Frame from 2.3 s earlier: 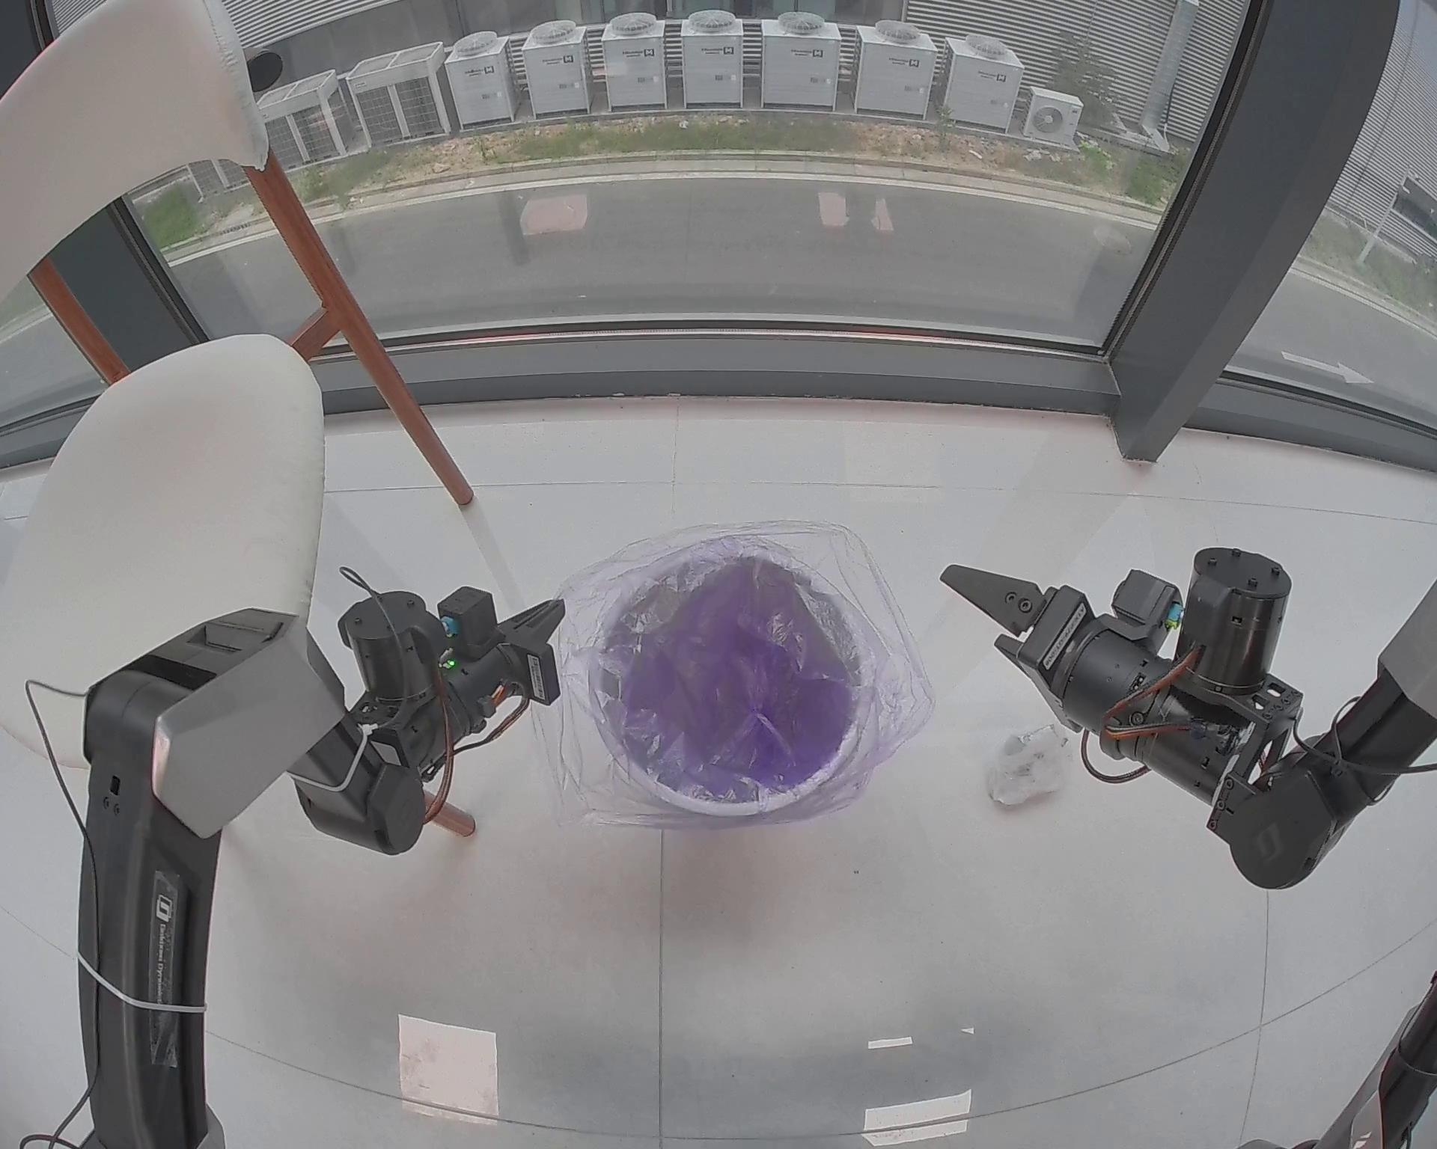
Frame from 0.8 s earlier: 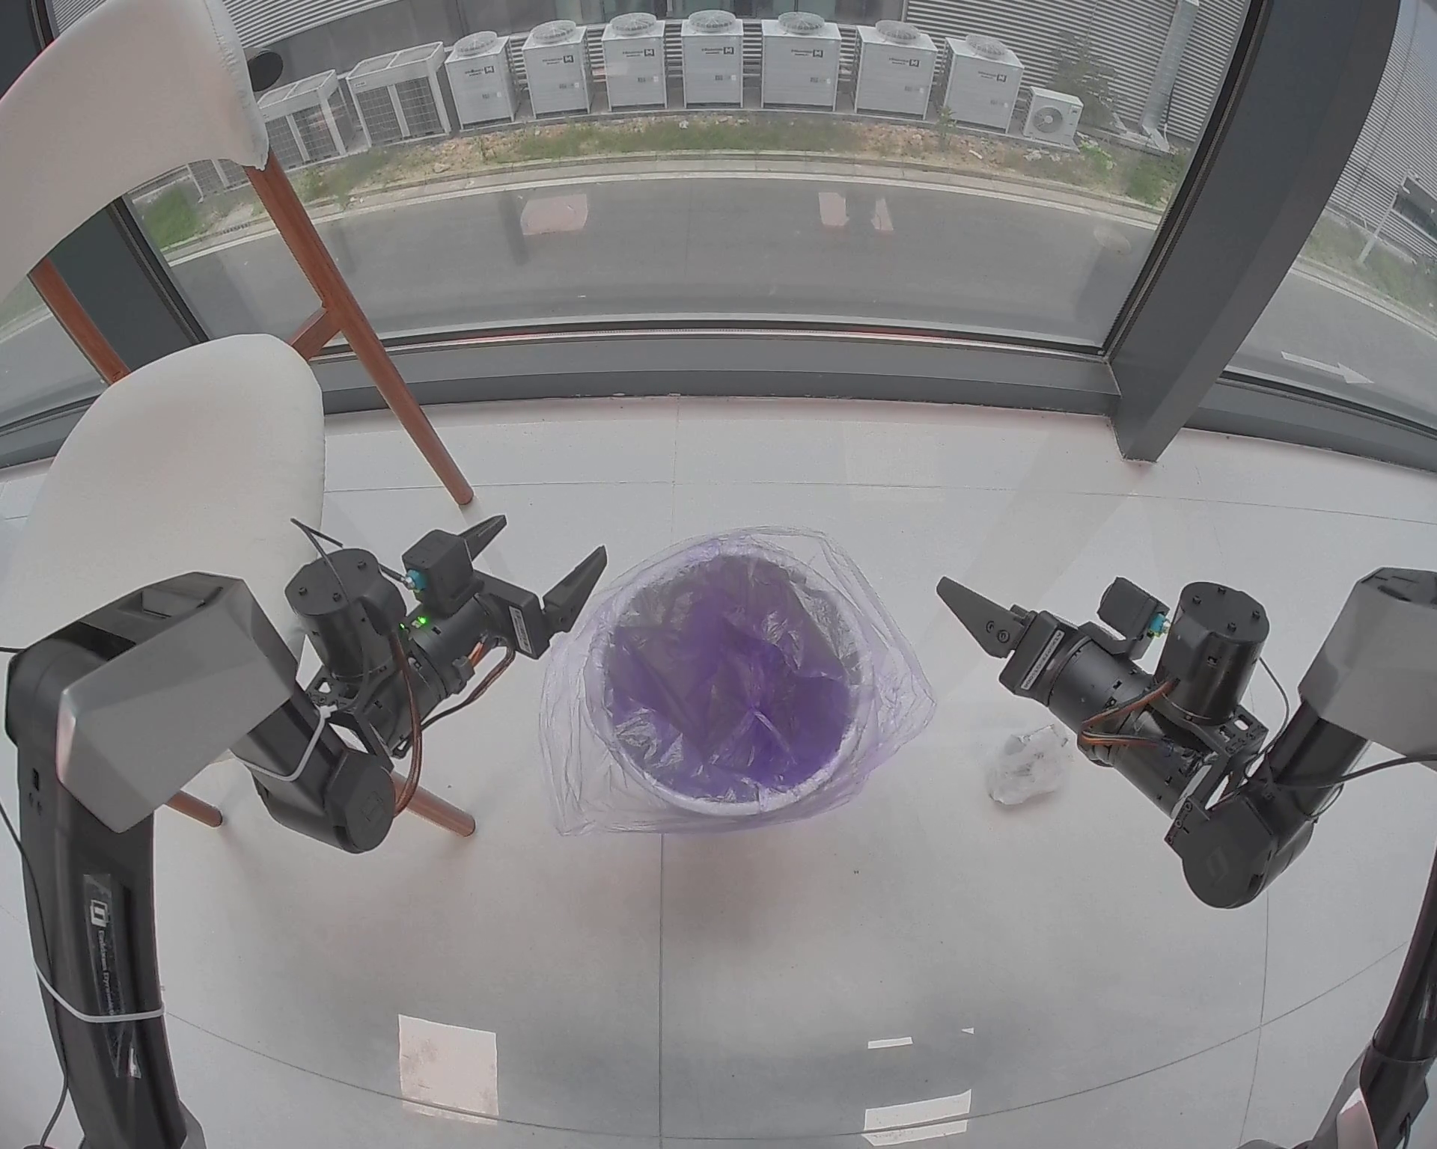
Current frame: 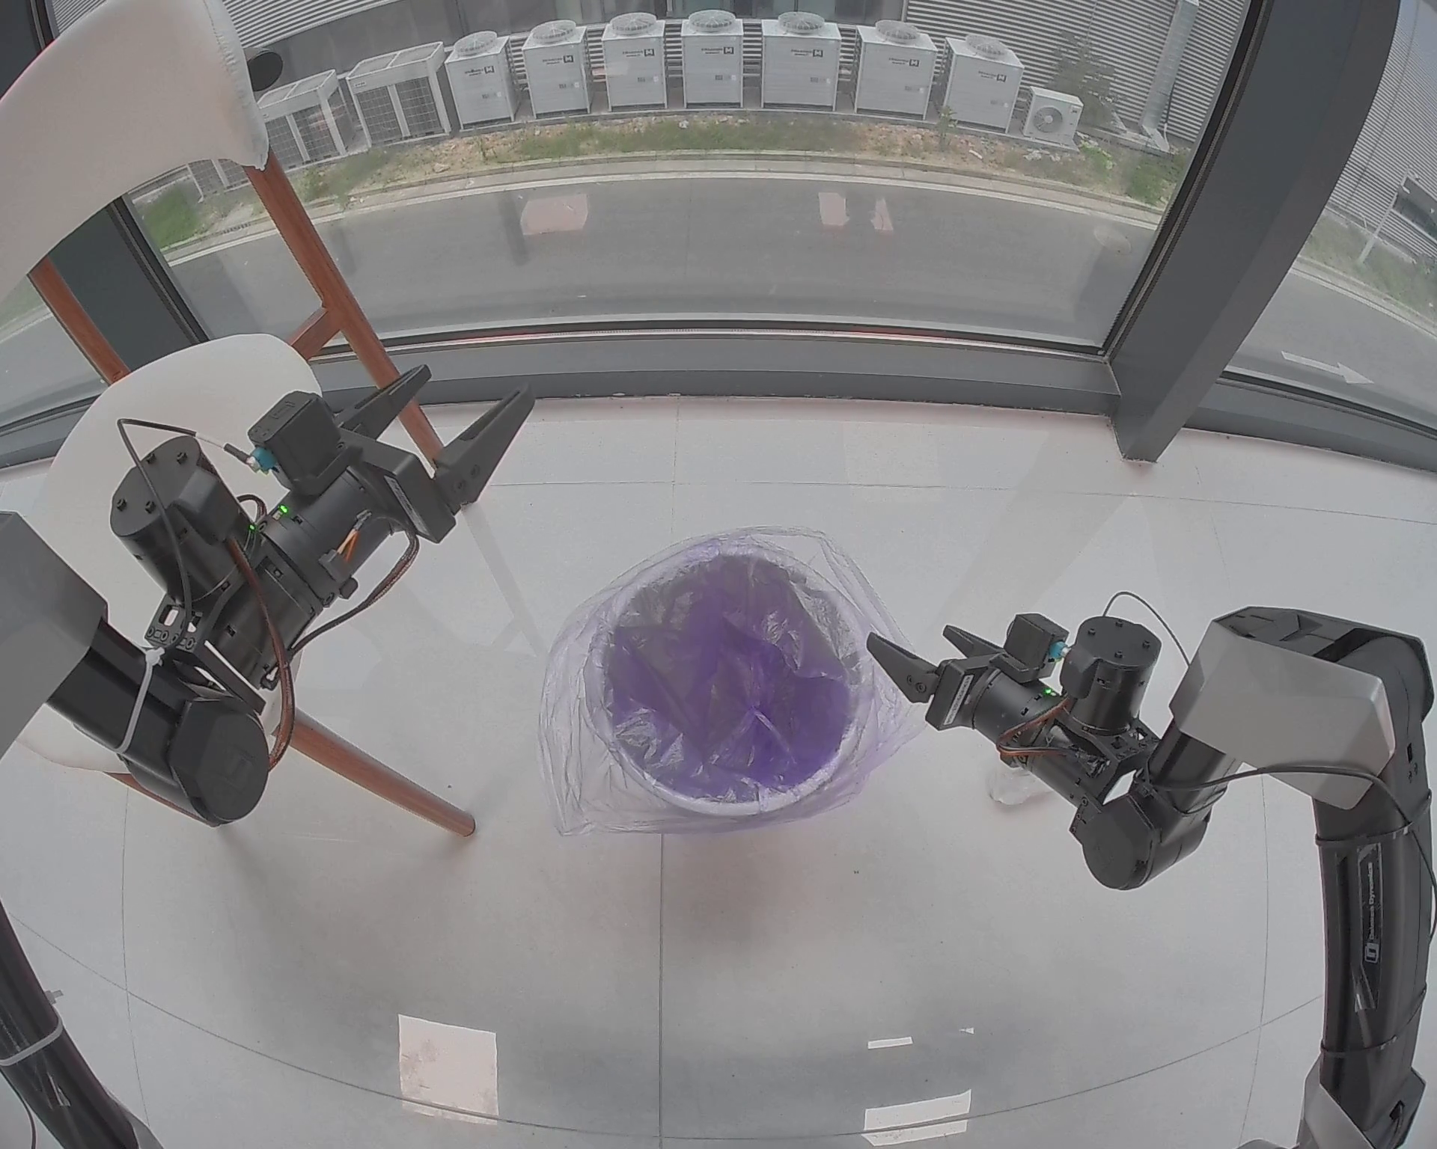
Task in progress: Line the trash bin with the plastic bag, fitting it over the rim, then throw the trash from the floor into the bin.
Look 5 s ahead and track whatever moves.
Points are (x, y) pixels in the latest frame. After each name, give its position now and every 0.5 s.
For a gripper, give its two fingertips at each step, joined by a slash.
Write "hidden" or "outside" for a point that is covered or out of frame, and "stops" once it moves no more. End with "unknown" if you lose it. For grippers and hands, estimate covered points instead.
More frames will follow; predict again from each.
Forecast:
purple plastic bag: (732, 682) (732, 684) (736, 684) (732, 686) (731, 687) (732, 687) (732, 687) (734, 687) (735, 647) (736, 606) (735, 590)
crumpled white trash: (1031, 765) (1031, 765) (1031, 765) (1031, 765) (1031, 765) (1031, 765) (1031, 765) (1031, 765) (1029, 727) (1027, 689) (1026, 673)
robot's left gripper: (423, 373)/(521, 393) (417, 370)/(516, 390) (422, 380)/(523, 406) (434, 397)/(536, 428) (440, 407)/(543, 444) (441, 418)/(544, 455) (435, 432)/(535, 472) (487, 506)/(577, 564) (579, 562)/(659, 626) (591, 603)/(657, 627) (573, 612)/(640, 630)
robot's right gripper: (876, 645)/(950, 639) (896, 630)/(927, 630) (923, 624)/(926, 626) (914, 636)/(917, 639) (907, 665)/(910, 668) (909, 684)/(912, 686) (899, 665)/(949, 707) (967, 614)/(1010, 666) (945, 604)/(987, 655) (878, 687)/(933, 728) (864, 693)/(916, 738)

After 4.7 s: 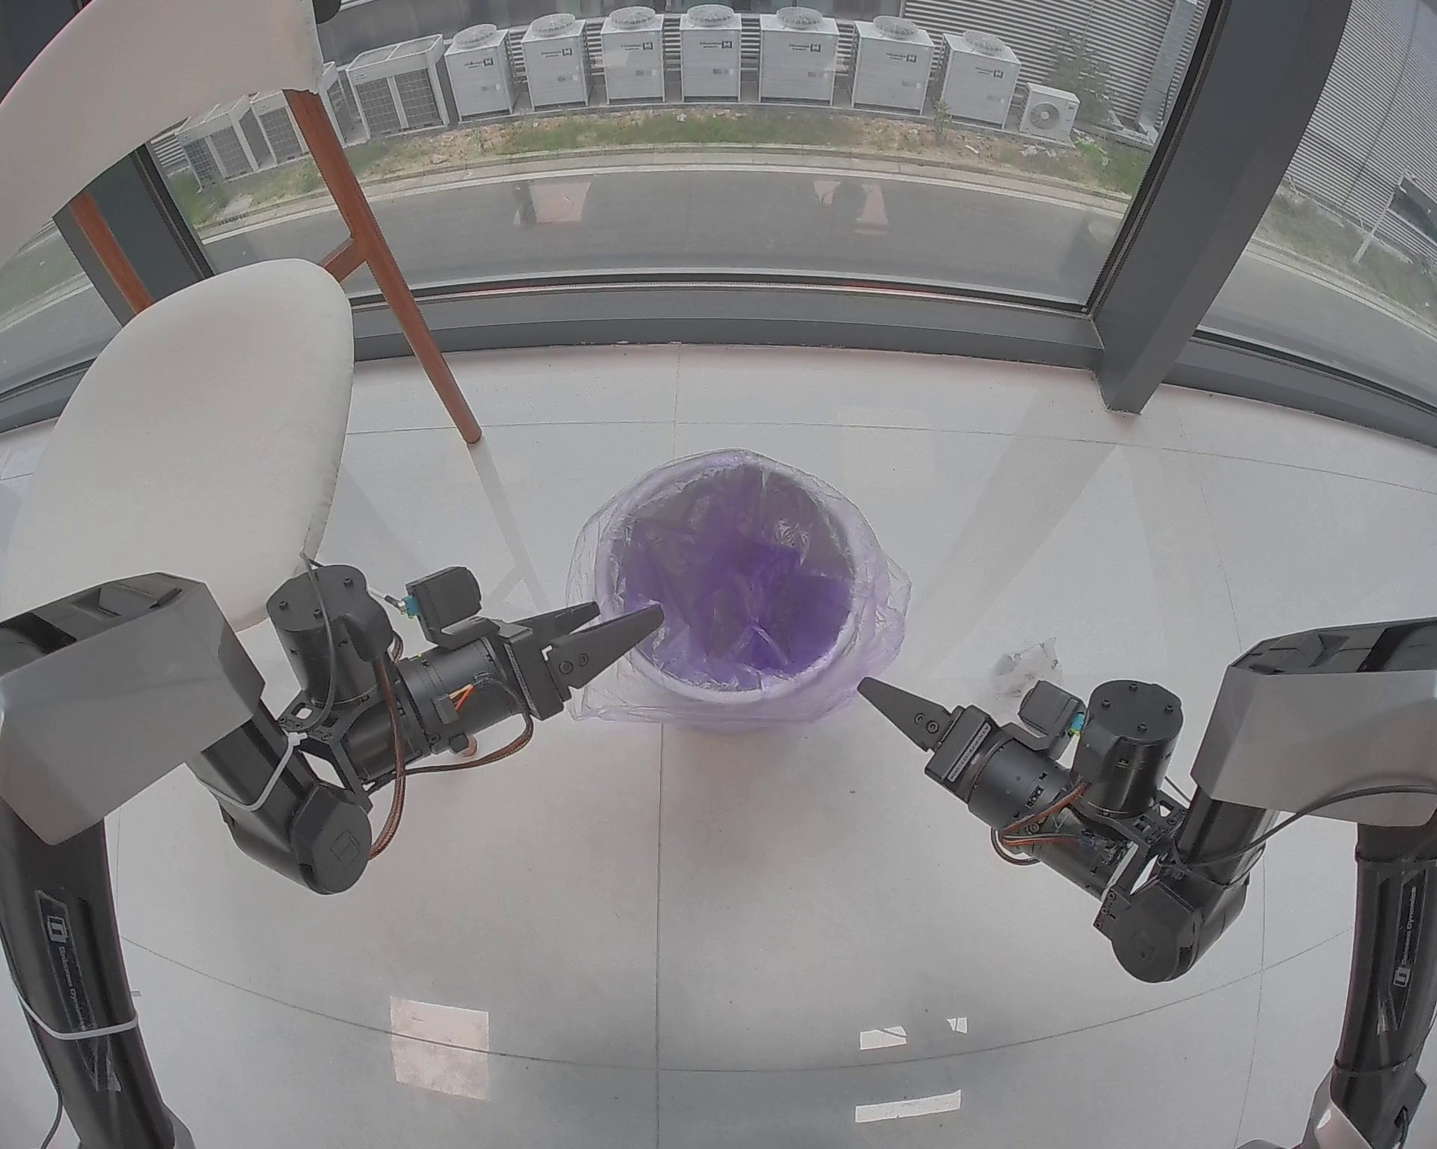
robot's left gripper: (593, 607)/(654, 616) (558, 614)/(628, 631) (537, 643)/(609, 651) (571, 652)/(575, 653) (576, 682)/(579, 682) (581, 688)/(585, 688) (586, 686)/(590, 687) (575, 684)/(602, 690) (528, 645)/(608, 664) (519, 537)/(614, 572) (431, 195)/(506, 151)
robot's right gripper: (869, 691)/(922, 734) (863, 695)/(915, 738) (859, 705)/(913, 747) (855, 714)/(909, 755) (850, 730)/(907, 765) (848, 737)/(906, 773) (848, 737)/(906, 772) (848, 737)/(906, 772) (849, 739)/(906, 774) (874, 717)/(929, 761) (1001, 710)/(1075, 745)

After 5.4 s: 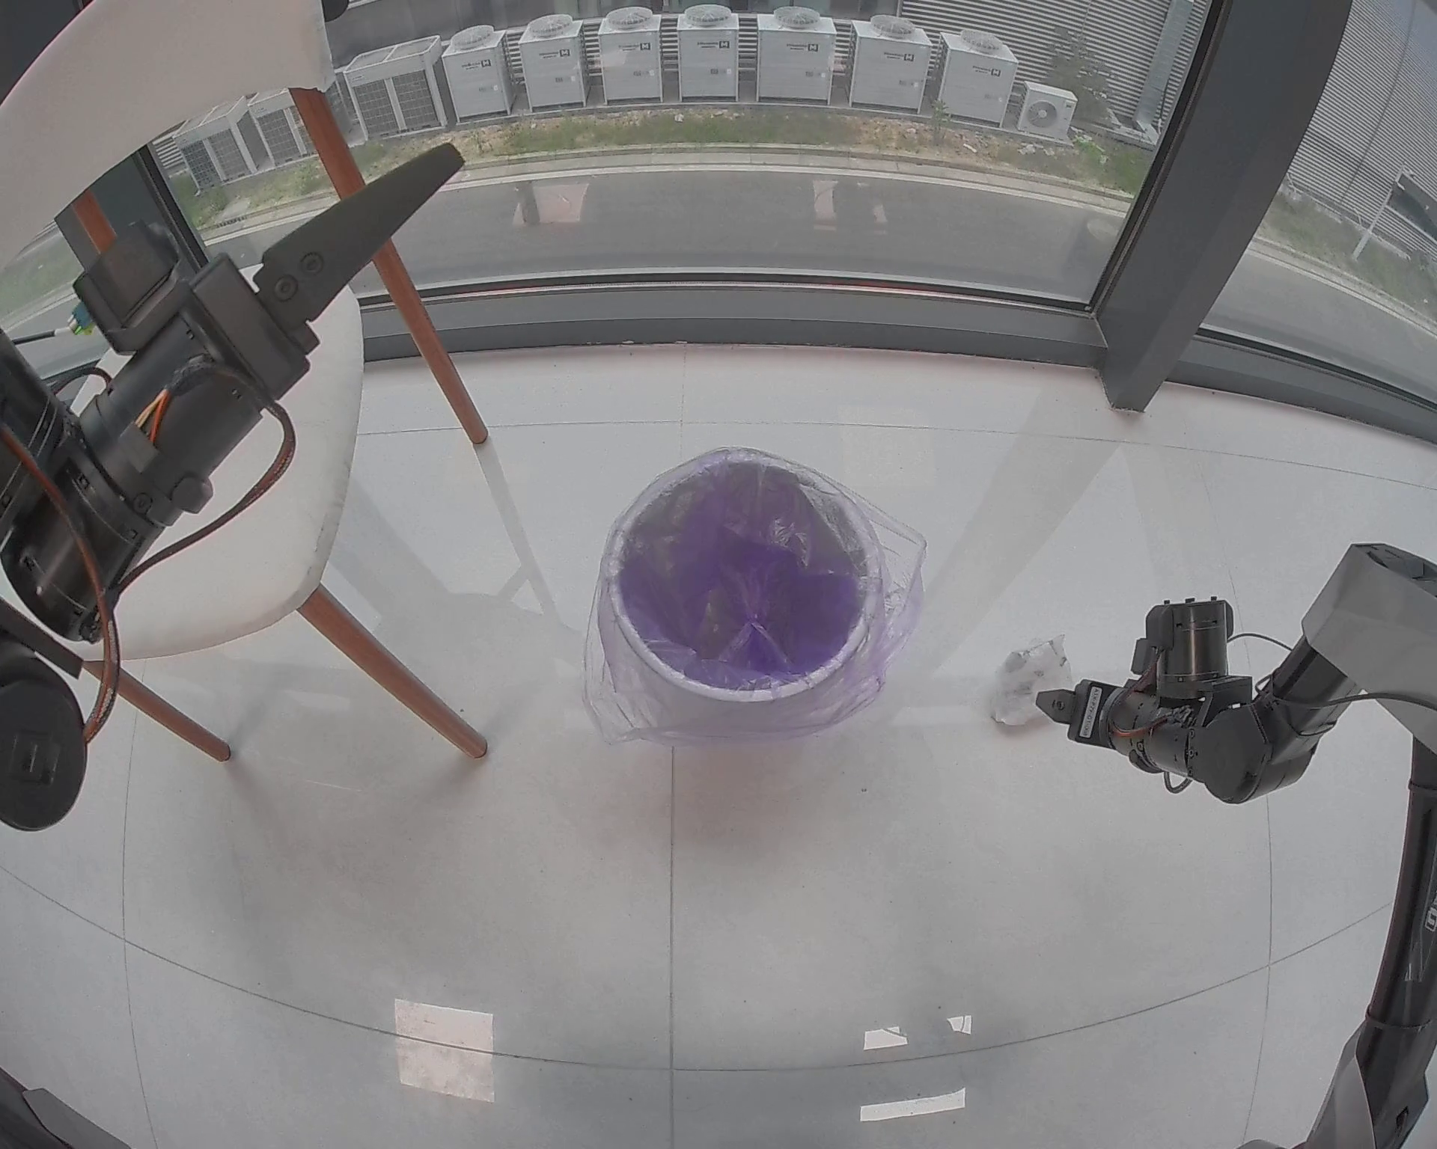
purple plastic bag: (748, 599) (799, 618) (841, 641) (845, 683) (849, 725) (851, 749) (851, 749) (851, 749) (851, 749) (836, 732) (810, 702)
crumpled white trash: (1031, 682) (1068, 696) (1099, 714) (1102, 748) (1105, 783) (1107, 802) (1109, 799) (1115, 800) (1133, 739) (1068, 649) (944, 567)
robot's left gripper: (385, 216)/(442, 160) (377, 200)/(431, 140) (372, 258)/(413, 223) (382, 208)/(427, 150) (385, 205)/(431, 145) (386, 209)/(432, 151) (387, 211)/(434, 155) (387, 211)/(434, 155) (386, 209)/(433, 152) (387, 180)/(429, 120) (384, 155)/(423, 90)
robot's right gripper: (1045, 704)/(1124, 720) (1052, 728)/(1127, 745) (1060, 722)/(1131, 739) (1101, 736)/(1168, 757) (1103, 753)/(1168, 775) (1096, 766)/(1162, 789) (1127, 774)/(1131, 775) (1131, 784)/(1135, 786) (1155, 752)/(1159, 754) (1151, 588)/(1155, 591) (1012, 508)/(1015, 512)

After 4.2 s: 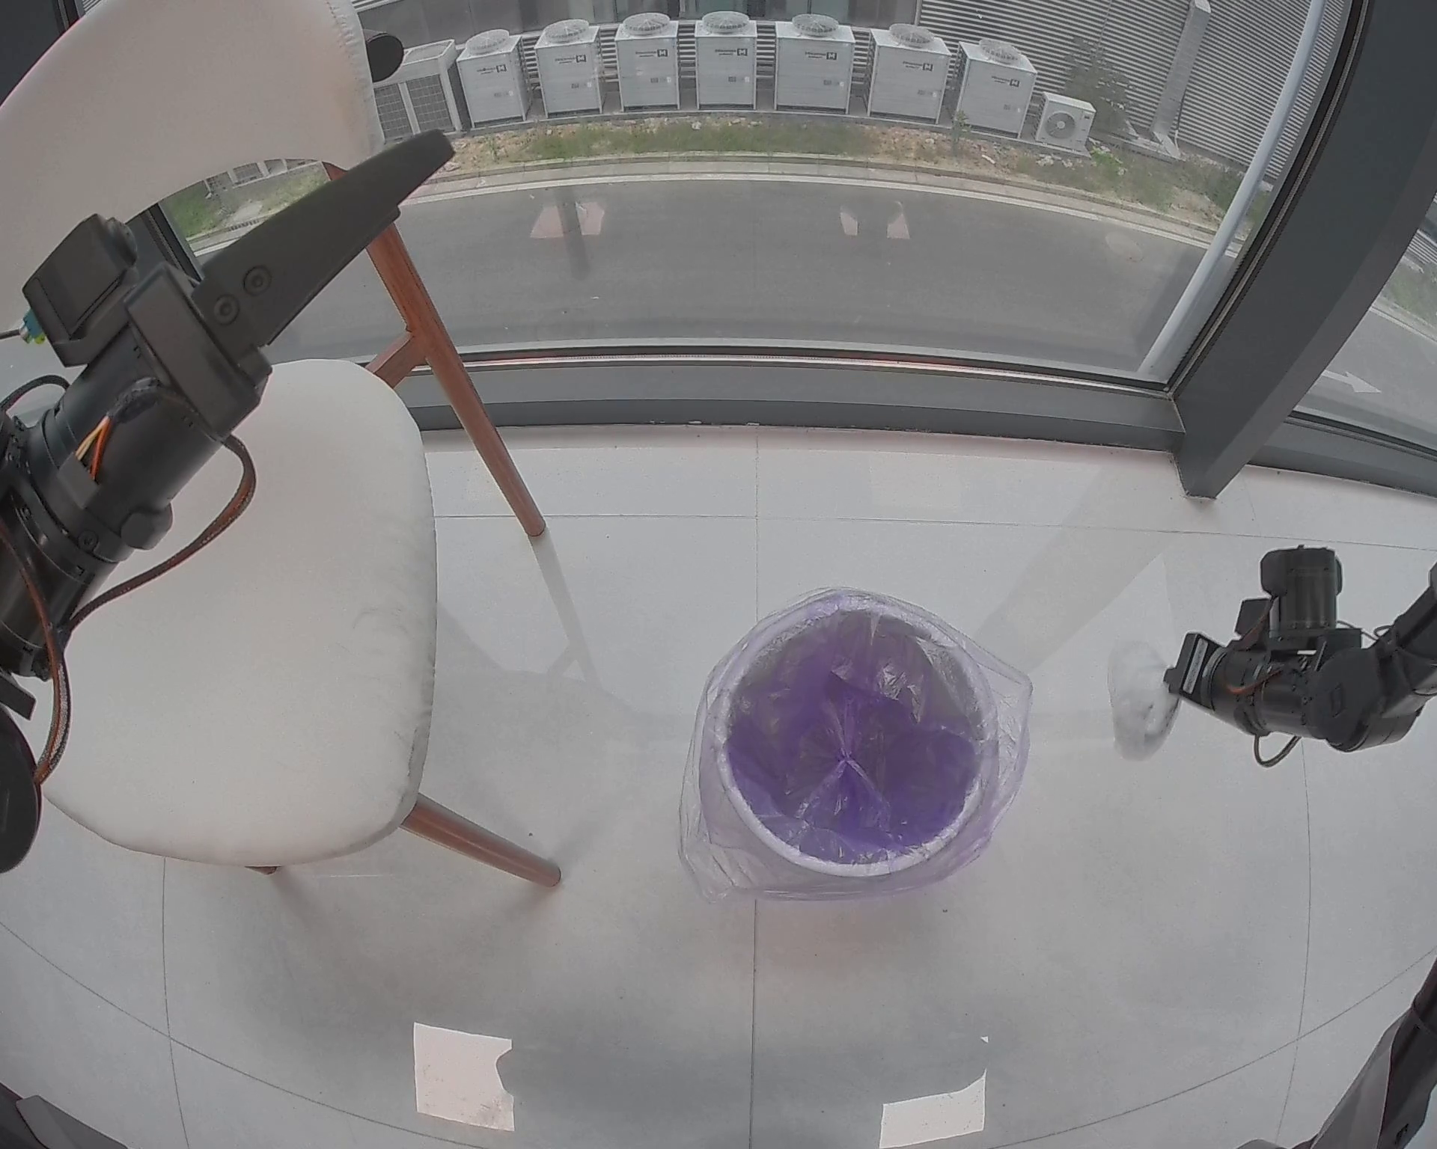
purple plastic bag: (851, 749) (825, 720) (800, 690) (795, 684) (795, 684) (794, 682) stops
crumpled white trash: (1143, 698) (1018, 616) (894, 535) (819, 567) (804, 620) (797, 659) (767, 718) stops
robot's left gripper: (385, 204)/(431, 146) (389, 172)/(429, 111) (376, 140)/(415, 73) (360, 117)/(397, 45) (359, 122)/(396, 53) (352, 124)/(389, 55) (347, 133)/(382, 64) (343, 134)/(375, 65) (315, 132)/(366, 76) (137, 298)/(185, 271) outside/(64, 826)
robot's right gripper: (1171, 683)/(1175, 685) (1088, 568)/(1092, 572) (956, 507)/(959, 510) (855, 571)/(859, 573) (844, 628)/(848, 629) (844, 654)/(848, 656) (824, 634)/(890, 650) (875, 531)/(939, 556) (1142, 414)/(1186, 466) (1431, 612)/outside (1392, 902)/outside

